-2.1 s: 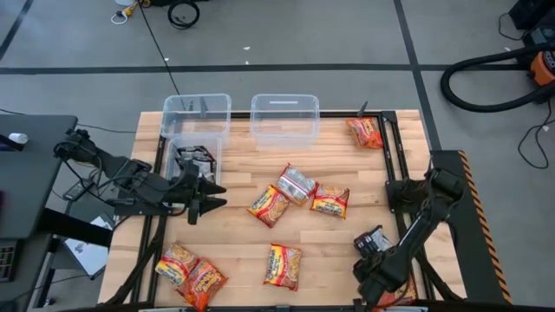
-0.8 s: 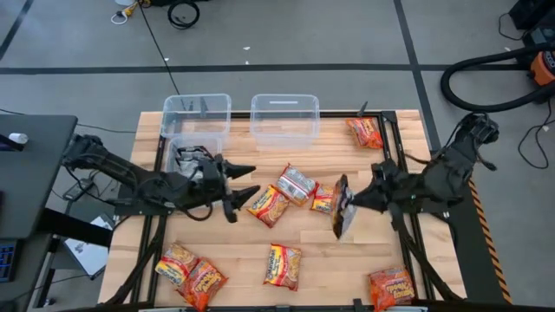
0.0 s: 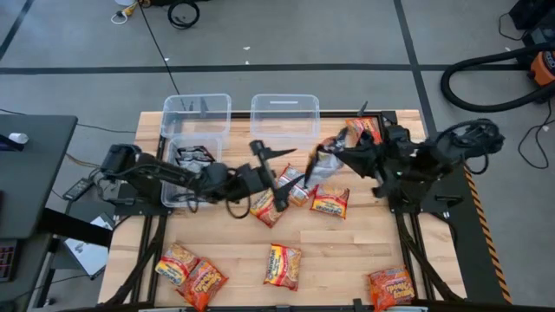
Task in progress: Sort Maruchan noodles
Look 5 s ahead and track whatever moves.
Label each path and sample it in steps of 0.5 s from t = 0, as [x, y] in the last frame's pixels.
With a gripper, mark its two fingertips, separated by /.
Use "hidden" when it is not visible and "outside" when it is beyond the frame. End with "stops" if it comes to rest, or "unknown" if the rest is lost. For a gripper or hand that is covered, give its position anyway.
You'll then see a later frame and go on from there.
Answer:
black and silver noodle packet: [325, 159] [317, 140] [316, 137] [271, 152] [227, 166] [200, 178] [198, 184] stops
robot's left gripper: [296, 148]/[306, 173] [316, 141]/[325, 167] [312, 131]/[321, 151] [304, 128]/[310, 139] [214, 148]/[216, 157] [187, 169]/[190, 176] [180, 183]/[182, 189] [187, 178]/[190, 189] [216, 174]/[221, 187] [263, 185]/[273, 192] [259, 195]/[269, 203]
robot's right gripper: [333, 152]/[333, 151] [323, 144]/[323, 144] [326, 140]/[326, 139] [340, 133]/[339, 121] [321, 159]/[325, 145] [307, 169]/[311, 154] [308, 174]/[313, 160] [308, 170]/[313, 154] [312, 176]/[317, 161] [322, 213]/[327, 197] [318, 227]/[321, 211]

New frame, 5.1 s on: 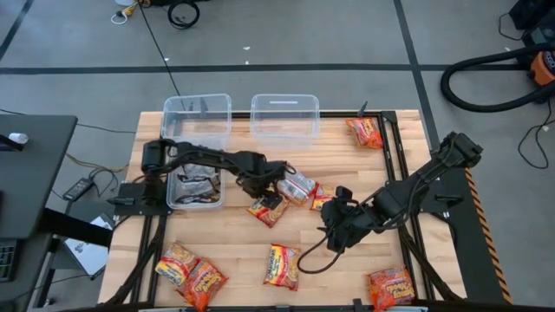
red and yellow Maruchan packet: [269, 205] [272, 208] [273, 209] [273, 209] [273, 209] [275, 210] [281, 214] [263, 191] [196, 120] [188, 121] [184, 125]
robot's left gripper: [259, 199]/[268, 206] [262, 203]/[269, 209] [265, 187]/[266, 188] [256, 170]/[259, 172] [267, 193]/[274, 199] [261, 199]/[267, 205] [273, 209]/[276, 212] [260, 188]/[260, 188] [185, 117]/[185, 118] [178, 117]/[178, 117] [173, 125]/[174, 125]
robot's right gripper: [318, 228]/[321, 212] [317, 226]/[321, 210] [315, 211]/[320, 196] [314, 210]/[318, 195] [316, 216]/[320, 201] [318, 221]/[323, 206] [317, 215]/[322, 201] [312, 202]/[317, 187] [290, 165]/[294, 149] [290, 145]/[293, 131] [301, 153]/[303, 139]

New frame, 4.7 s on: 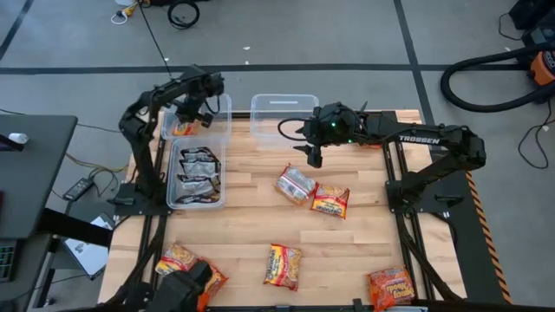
red and yellow Maruchan packet: [330, 200] [330, 200] [330, 200] [330, 200] [330, 200] [326, 199] [301, 165] [263, 99] [258, 69] [261, 60] [253, 56]
robot's left gripper: [179, 122]/[180, 122] [172, 125]/[173, 125] [171, 120]/[178, 125] [209, 113]/[217, 117] [230, 135]/[235, 144] [230, 142]/[235, 152] [225, 141]/[230, 150] [226, 106]/[240, 122] [246, 74]/[262, 89] [249, 56]/[265, 70] [236, 56]/[244, 61]
robot's right gripper: [294, 148]/[296, 133] [306, 153]/[309, 138] [314, 150]/[317, 136] [327, 185]/[323, 171] [333, 212]/[327, 199] [327, 207]/[325, 201] [297, 180]/[297, 179] [264, 93]/[264, 93] [268, 60]/[269, 60] stops

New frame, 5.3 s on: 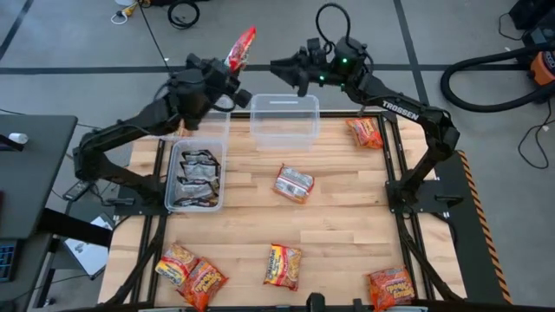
red and yellow Maruchan packet: [239, 52] [258, 53] [273, 59] [276, 72] [272, 93] [261, 97] [236, 97] [203, 107] [191, 117] [192, 123] [192, 124]
robot's left gripper: [232, 58]/[241, 64] [249, 51]/[255, 59] [266, 63]/[270, 72] [262, 69]/[268, 83] [252, 83]/[261, 99] [257, 91]/[262, 100] [210, 75]/[214, 78] [194, 100]/[198, 100] [192, 111]/[195, 111] [189, 122]/[194, 122] [185, 123]/[194, 124]
robot's right gripper: [271, 68]/[271, 63] [278, 73]/[272, 58] [283, 74]/[274, 58] [283, 72]/[278, 65] [267, 102]/[263, 95] [264, 104]/[261, 94] [284, 103]/[282, 87] [286, 117]/[285, 101] [287, 116]/[288, 101] [291, 131]/[292, 116] [295, 135]/[295, 120]

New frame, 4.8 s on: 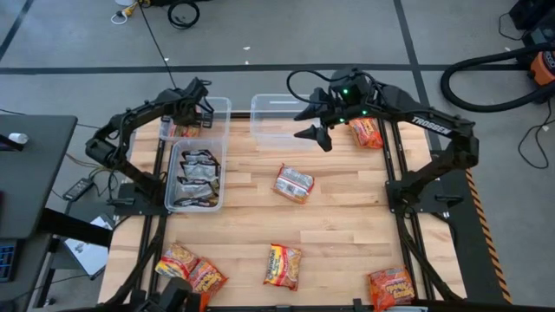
robot's left gripper: [187, 122]/[195, 123] [181, 120]/[189, 122] [205, 114]/[213, 115] [216, 127]/[223, 128] [204, 126]/[213, 127] [195, 127]/[205, 127] [187, 133]/[195, 134] [195, 131]/[197, 132] [195, 134]/[205, 133] [200, 136]/[200, 136] [195, 124]/[195, 124]
robot's right gripper: [294, 136]/[294, 121] [296, 135]/[296, 119] [295, 132]/[296, 117] [298, 133]/[299, 119] [298, 131]/[299, 117] [299, 130]/[301, 116] [300, 130]/[302, 116] [301, 128]/[303, 114] [301, 129]/[303, 115] [301, 129]/[303, 114] [304, 132]/[306, 118]

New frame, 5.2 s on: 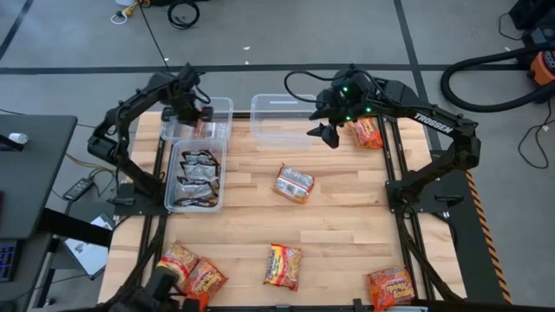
robot's left gripper: [196, 127]/[196, 127] [195, 125]/[195, 125] [183, 128]/[183, 128] [214, 127]/[214, 127] [191, 127]/[192, 127] [203, 130]/[203, 130] [182, 124]/[182, 124] [175, 130]/[176, 130] [169, 134]/[172, 136] [170, 131]/[177, 135] [213, 132]/[220, 133]

